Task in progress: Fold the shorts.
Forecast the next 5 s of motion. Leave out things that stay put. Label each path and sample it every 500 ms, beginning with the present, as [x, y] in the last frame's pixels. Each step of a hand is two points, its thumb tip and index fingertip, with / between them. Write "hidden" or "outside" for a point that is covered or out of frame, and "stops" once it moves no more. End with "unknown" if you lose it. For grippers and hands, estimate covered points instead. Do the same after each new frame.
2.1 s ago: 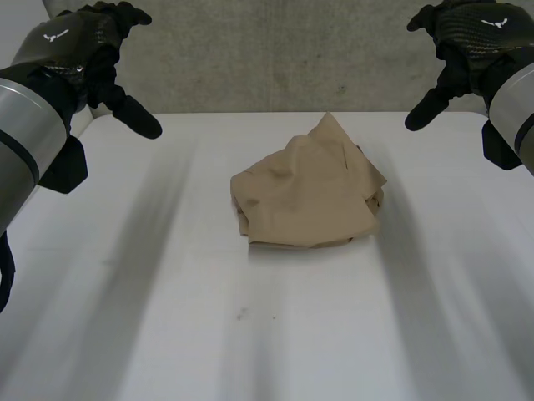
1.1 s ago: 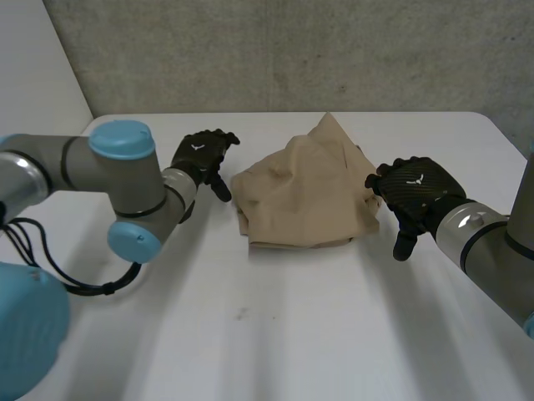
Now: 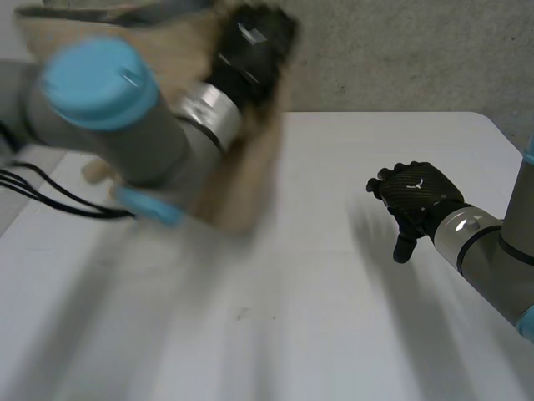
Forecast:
tan shorts: [171, 104] [267, 255] [264, 243] [261, 232] [270, 228] [269, 224] [269, 219] [268, 197] [261, 185] [292, 206] [309, 168]
left robot hand: [274, 84]/[292, 46] [317, 246]/[369, 177] [243, 234]/[274, 159] [170, 221]/[179, 140] [212, 259]/[231, 173] [274, 333]/[305, 259] [286, 308]/[307, 268] [271, 215]/[288, 171] [227, 162]/[237, 124] [188, 173]/[195, 141] [187, 111]/[193, 84]
right robot hand: [400, 260]/[369, 187] [428, 231]/[401, 157] [356, 185]/[331, 127] [283, 139]/[260, 98] [337, 144]/[315, 79] [407, 198]/[376, 141] [422, 238]/[390, 179] [401, 242]/[374, 182] [383, 188]/[370, 150] [410, 176]/[393, 151] [403, 113]/[389, 88]

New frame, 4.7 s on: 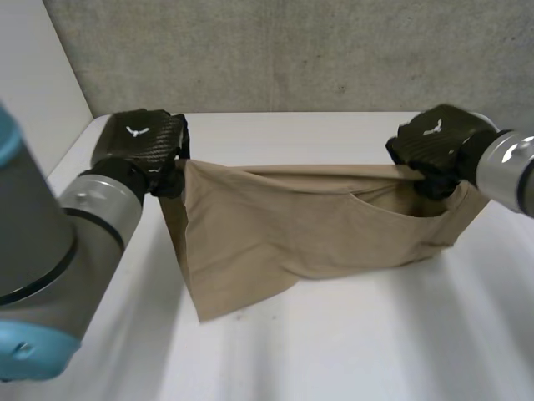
tan shorts: [313, 223] [306, 132] [279, 54] [282, 196] [281, 257] [281, 257] [281, 256] [283, 254] [293, 241] [305, 225] [307, 221]
left robot hand: [179, 189]/[186, 159] [192, 58]/[197, 33] outside [144, 40]/[149, 15] [178, 127]/[177, 51] [204, 330]/[224, 263] [205, 360]/[222, 308] [201, 358]/[218, 316] [209, 289]/[224, 255] [219, 204]/[231, 177] [218, 190]/[231, 149]
right robot hand: [420, 189]/[396, 163] [392, 63]/[384, 38] outside [373, 86]/[355, 57] [360, 137]/[333, 74] [403, 261]/[359, 207] [403, 280]/[375, 251] [404, 288]/[379, 263] [402, 253]/[379, 228] [399, 208]/[378, 182] [402, 216]/[380, 178]

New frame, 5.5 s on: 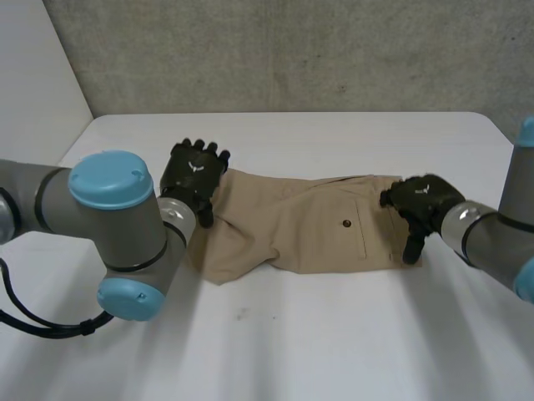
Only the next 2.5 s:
tan shorts: [302, 224] [304, 228] [307, 232] [293, 242] [285, 250] [284, 251]
left robot hand: [208, 224]/[226, 154] [198, 217]/[213, 144] [188, 210]/[199, 134] [184, 195]/[192, 114] [257, 197]/[271, 111] [269, 256]/[278, 186]
right robot hand: [409, 261]/[383, 202] [395, 238]/[369, 192] [381, 216]/[355, 182] [294, 249]/[256, 221] [329, 218]/[302, 158] [340, 235]/[315, 173]

